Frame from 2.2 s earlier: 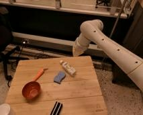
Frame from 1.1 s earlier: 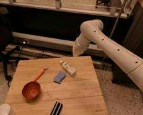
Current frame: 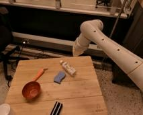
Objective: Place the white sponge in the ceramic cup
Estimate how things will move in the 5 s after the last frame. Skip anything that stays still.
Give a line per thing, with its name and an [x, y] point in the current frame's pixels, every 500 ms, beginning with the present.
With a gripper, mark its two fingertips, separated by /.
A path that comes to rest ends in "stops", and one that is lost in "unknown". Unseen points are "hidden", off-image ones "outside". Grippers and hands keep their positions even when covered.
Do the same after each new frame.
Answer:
robot's right gripper: [74, 57]/[73, 57] [74, 57]/[73, 57] [73, 57]/[72, 57] [72, 61]/[64, 61] [72, 63]/[56, 64] [71, 67]/[55, 67] [68, 71]/[53, 70] [67, 74]/[52, 73] [66, 76]/[52, 75] [67, 76]/[54, 74] [66, 77]/[53, 74]

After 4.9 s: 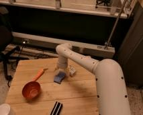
blue sponge: [60, 77] [60, 77] [59, 78] [59, 78] [58, 78] [58, 76] [53, 67] [45, 64] [36, 64] [28, 68] [20, 78]
robot's right gripper: [67, 77]/[53, 74] [67, 77]/[53, 75] [67, 77]/[54, 75] [63, 77]/[56, 76] [61, 77]/[57, 77] [60, 75]/[56, 75] [56, 65]/[54, 65] [48, 61]/[47, 61] [40, 61]/[40, 61] [32, 63]/[31, 64] [24, 74]/[23, 75]

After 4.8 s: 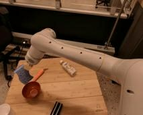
blue sponge: [23, 75] [15, 84] [9, 91] [4, 95] [1, 96] [1, 96] [0, 96] hidden hidden hidden hidden
robot's right gripper: [27, 70]/[27, 71] [17, 78]/[17, 80] [9, 87]/[8, 88] [1, 89]/[1, 91] outside outside outside outside outside outside outside

